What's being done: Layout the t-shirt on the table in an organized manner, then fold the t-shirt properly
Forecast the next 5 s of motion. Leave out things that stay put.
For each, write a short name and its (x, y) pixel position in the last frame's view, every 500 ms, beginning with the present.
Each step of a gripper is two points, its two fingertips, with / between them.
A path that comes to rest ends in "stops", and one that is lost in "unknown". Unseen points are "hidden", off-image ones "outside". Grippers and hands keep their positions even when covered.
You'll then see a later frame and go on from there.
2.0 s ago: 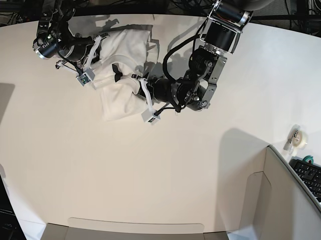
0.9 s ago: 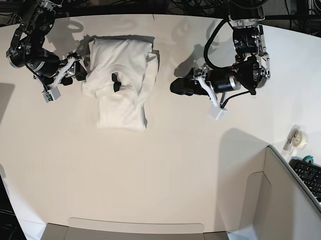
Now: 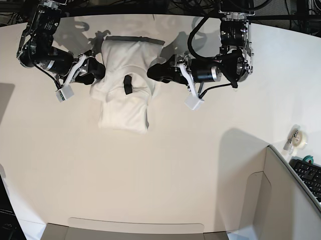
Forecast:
robot's left gripper: (156, 76)/(150, 74) (157, 76)/(150, 74) (160, 76)/(153, 74) (160, 76)/(153, 74) (160, 76)/(153, 74) (163, 73)/(156, 72) (163, 75)/(156, 73) stops
robot's right gripper: (107, 72)/(97, 77) (108, 73)/(98, 77) (112, 72)/(101, 78) (118, 69)/(104, 77) (120, 63)/(108, 71) (122, 63)/(109, 72) (113, 57)/(101, 67) (90, 68)/(77, 75) (123, 57)/(111, 67) (101, 60)/(88, 66) (112, 65)/(101, 68)

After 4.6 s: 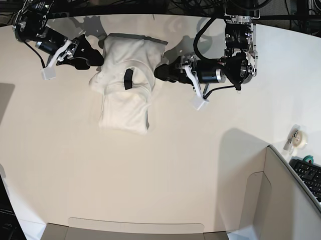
robot's left gripper: (163, 76)/(156, 74) (163, 76)/(156, 74) (163, 76)/(156, 74) (162, 76)/(156, 74) (163, 76)/(156, 74) (163, 76)/(156, 74) (163, 76)/(156, 74) (164, 83)/(156, 82) (156, 86)/(149, 87) (166, 92)/(163, 98) (160, 93)/(152, 95)
robot's right gripper: (102, 60)/(91, 64) (112, 65)/(102, 69) (112, 67)/(101, 73) (109, 66)/(97, 70) (109, 77)/(95, 83) (112, 83)/(97, 88) (112, 78)/(99, 82) (110, 77)/(102, 79) stops

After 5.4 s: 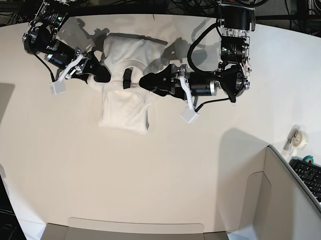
white t-shirt: (128, 83) (128, 83) (128, 83) (128, 83) (128, 83) (127, 84) (127, 84) (127, 85) (126, 88) (124, 94) (123, 101)
robot's left gripper: (152, 89)/(142, 83) (146, 86)/(135, 79) (142, 79)/(130, 70) (138, 76)/(135, 73) (137, 75)/(136, 74) (135, 78)/(134, 77) (135, 77)/(134, 77) (135, 78)/(134, 77) (134, 83)/(134, 82) (131, 98)/(130, 97) (126, 119)/(126, 118)
robot's right gripper: (110, 76)/(101, 78) (110, 76)/(102, 78) (110, 77)/(101, 79) (110, 77)/(102, 79) (108, 81)/(99, 85) (107, 81)/(97, 87) (108, 75)/(98, 78) (104, 76)/(104, 76) (104, 87)/(104, 87) (104, 109)/(104, 110) (99, 125)/(98, 125)

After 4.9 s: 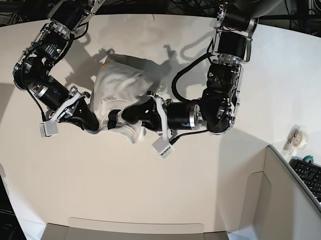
robot's left gripper: (126, 116)/(125, 115) (133, 122)/(133, 122) (135, 116)/(134, 116) (134, 123)/(133, 123) (137, 123)/(130, 122) (138, 123)/(130, 122) (141, 134)/(133, 135) (165, 169)/(164, 169) (163, 143)/(163, 143) (167, 132)/(167, 132) (171, 120)/(171, 120)
robot's right gripper: (99, 123)/(98, 124) (101, 126)/(100, 126) (105, 118)/(105, 118) (105, 119)/(105, 119) (108, 120)/(102, 119) (108, 134)/(96, 132) (120, 127)/(105, 131) (136, 104)/(122, 110) (126, 118)/(122, 120) (138, 100)/(138, 100) (136, 93)/(136, 93)

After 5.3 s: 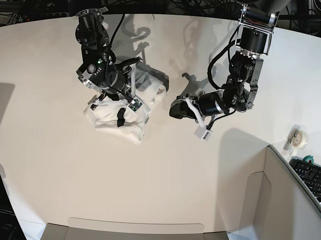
white t-shirt: (125, 103) (99, 101) (58, 99) (44, 95) (38, 93) (32, 91) (23, 88) (15, 85) stops
robot's left gripper: (171, 116)/(171, 116) (167, 100)/(167, 100) (166, 92)/(166, 92) (166, 86)/(165, 86) (165, 84)/(165, 84) (165, 83)/(165, 83) (165, 81)/(165, 81) (162, 82)/(162, 82) (163, 82)/(163, 81) (158, 79)/(158, 79) (159, 69)/(159, 69)
robot's right gripper: (126, 88)/(126, 88) (104, 88)/(104, 89) (49, 85)/(49, 85) (36, 82)/(36, 83) (28, 82)/(28, 82) (25, 81)/(25, 81) (7, 75)/(7, 75) (9, 83)/(9, 83) outside (11, 74)/(11, 75) (31, 41)/(31, 41)

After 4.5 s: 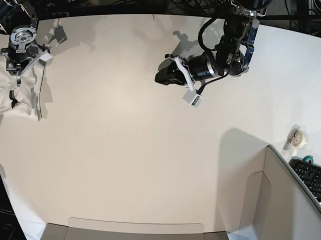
robot's left gripper: (158, 79)/(158, 79) (159, 69)/(159, 69) (165, 52)/(165, 52) (165, 19)/(165, 19) (171, 11)/(171, 11) (196, 27)/(196, 27) (230, 8)/(230, 8) outside outside outside outside
robot's right gripper: (11, 74)/(11, 75) (31, 41)/(31, 41) (59, 8)/(59, 8) outside outside outside (100, 2)/(100, 2) outside outside outside outside

